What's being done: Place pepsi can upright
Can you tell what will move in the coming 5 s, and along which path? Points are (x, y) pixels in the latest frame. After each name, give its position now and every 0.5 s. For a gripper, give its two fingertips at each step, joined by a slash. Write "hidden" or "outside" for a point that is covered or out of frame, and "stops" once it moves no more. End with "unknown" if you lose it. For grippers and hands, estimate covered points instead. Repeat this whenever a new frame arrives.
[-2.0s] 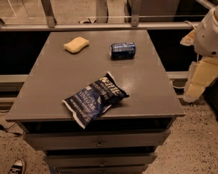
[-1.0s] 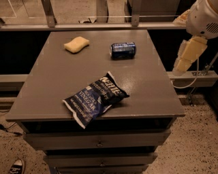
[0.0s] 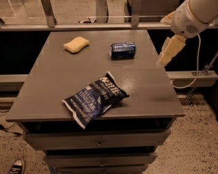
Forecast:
robot gripper with yellow fingers: (159, 65)/(161, 21) (145, 60)/(150, 23) (131, 58)/(140, 24) (124, 57)/(131, 23) (121, 58)/(125, 25) (121, 60)/(121, 28) (122, 62)/(120, 30) (121, 63)/(118, 32) (120, 63)/(116, 34) (118, 59)/(117, 42) (119, 54)/(119, 41)

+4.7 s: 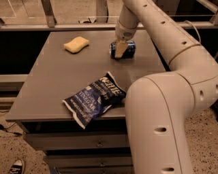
blue pepsi can: (123, 50) (125, 46) (128, 40) (130, 32) (130, 31) (130, 34) (130, 38) (130, 43) (129, 45) (130, 46) (130, 47)
robot gripper with yellow fingers: (118, 57)/(118, 44) (120, 53)/(120, 39) (121, 46)/(122, 32) (122, 36)/(124, 23) (122, 33)/(125, 21) (123, 34)/(126, 23) (124, 38)/(127, 28) (124, 42)/(127, 33) (124, 44)/(126, 35) (124, 47)/(128, 36) (126, 52)/(134, 35)

